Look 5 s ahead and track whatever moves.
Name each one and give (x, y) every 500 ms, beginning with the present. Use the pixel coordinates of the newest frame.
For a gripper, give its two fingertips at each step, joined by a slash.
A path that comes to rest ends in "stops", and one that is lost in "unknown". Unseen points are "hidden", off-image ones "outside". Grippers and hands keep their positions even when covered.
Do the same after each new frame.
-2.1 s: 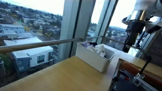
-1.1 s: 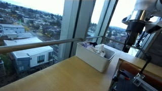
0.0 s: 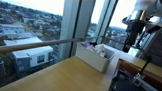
cream cloth: (96, 51) (96, 51) (96, 51) (96, 51) (96, 52) (96, 55) (97, 55) (98, 50) (97, 38) (90, 19) hidden
purple checkered cloth: (89, 48) (89, 48) (89, 48) (89, 48) (89, 48) (90, 49) (91, 49) (91, 49) (92, 48) (91, 40) (77, 43)
black garment: (94, 45) (94, 45) (94, 45) (94, 45) (94, 46) (94, 47) (94, 47) (95, 48) (95, 49) hidden hidden
gripper: (124, 51)/(125, 53) (121, 49)/(122, 50) (106, 39)/(104, 39) (99, 43)/(96, 44) (95, 51)/(93, 54) (95, 59)/(93, 62) (94, 60)/(93, 61) (98, 56)/(98, 56) (98, 37)/(98, 37) (92, 16)/(92, 16) outside

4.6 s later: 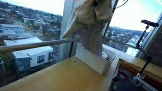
cream cloth: (89, 15) hidden (16, 11) (61, 20) (69, 38) (67, 59) (65, 77) stops
purple checkered cloth: (91, 38) (73, 44) (54, 48) (68, 56) (71, 65) (70, 73) (70, 80) stops
black garment: hidden hidden (95, 49) (95, 49) (95, 49) (95, 49) (95, 49) (95, 49) (95, 51) (94, 53) (93, 53)
gripper: (91, 10)/(91, 10) outside outside (72, 11)/(72, 11) (79, 31)/(78, 31) (87, 29)/(84, 29) (97, 36)/(94, 36) (98, 44)/(95, 46) (94, 50)/(91, 52) (91, 55)/(87, 57) (89, 57)/(87, 58)

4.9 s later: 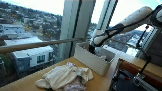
pink garment: hidden hidden (96, 47) (95, 38) (92, 24) (85, 21) (74, 30) (67, 49) (72, 61) (72, 69) (69, 71)
peach garment: hidden hidden (88, 47) (85, 37) (80, 20) (66, 16) (41, 25) (49, 50) (57, 65) (56, 72) (54, 75)
black garment: (93, 54) (93, 51) (93, 49) (91, 44) (87, 38) (79, 46) (66, 68) (59, 79) (59, 77) (59, 75) (59, 75)
off-white towel: (101, 57) (101, 57) (100, 56) (99, 56) (97, 56) stops
gripper: (89, 57)/(87, 58) (89, 57)/(88, 57) (91, 49)/(91, 49) (94, 30)/(93, 30) (93, 5)/(92, 5) outside outside (65, 20)/(63, 20) (70, 39)/(68, 41) (78, 33)/(73, 35) (92, 32)/(87, 33)

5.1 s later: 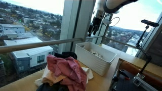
brown plush animal: hidden hidden hidden hidden hidden (88, 41) (86, 30) (80, 30) (83, 44) (84, 55) (86, 66)
gripper: (94, 35)/(89, 36) (94, 47)/(90, 49) (90, 55)/(86, 58) (89, 60)/(86, 62) (88, 60)/(87, 61) (92, 44)/(91, 44) (90, 26)/(89, 26) (85, 33)/(84, 33) (89, 45)/(88, 46) (91, 46)/(89, 49) (100, 40)/(96, 43)

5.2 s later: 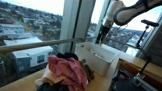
pink garment: (69, 72) (69, 72) (69, 72) (69, 72) (69, 72) (69, 72) (69, 72) (69, 72) (68, 73) (66, 74) (66, 74)
off-white towel: (96, 56) (96, 56) (96, 57) (96, 58) (93, 57) (88, 46) (80, 33) (75, 41) (73, 53) (75, 66) (75, 66)
gripper: (101, 41)/(98, 43) (99, 48)/(96, 51) (97, 55)/(93, 58) (96, 58)/(93, 61) (93, 59)/(92, 59) (90, 41)/(90, 41) (84, 23)/(83, 23) (80, 27)/(79, 27) (79, 42)/(78, 43) (84, 41)/(81, 44) (88, 35)/(84, 37)

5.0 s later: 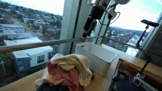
cream cloth: (64, 78) (64, 78) (64, 78) (64, 78) (64, 78) (64, 78) (62, 79) (59, 81) hidden hidden (59, 82)
pink garment: (66, 74) (66, 74) (66, 74) (66, 74) (66, 75) (65, 75) (55, 80) (45, 85) (47, 79) (70, 55) (94, 30)
peach garment: (53, 76) (53, 76) (53, 76) (53, 76) (53, 76) (53, 76) (48, 75) (44, 75) (49, 72) (66, 61) (84, 49)
black garment: (60, 75) (60, 75) (60, 75) (60, 75) (60, 75) (60, 75) (57, 76) (55, 76) (60, 74) (76, 69) (91, 64)
off-white towel: (75, 66) (75, 66) (75, 66) (74, 67) (74, 67) (74, 68) (67, 76) (62, 80) (67, 74) (92, 53) (117, 32)
gripper: (88, 35)/(84, 37) (88, 35)/(84, 37) (87, 38)/(84, 42) (83, 55)/(79, 67) (78, 57)/(74, 73) (79, 60)/(76, 74) (72, 79)/outside (66, 89)/outside (67, 90)/(66, 90) (77, 67)/(77, 67) (102, 37)/(101, 37)

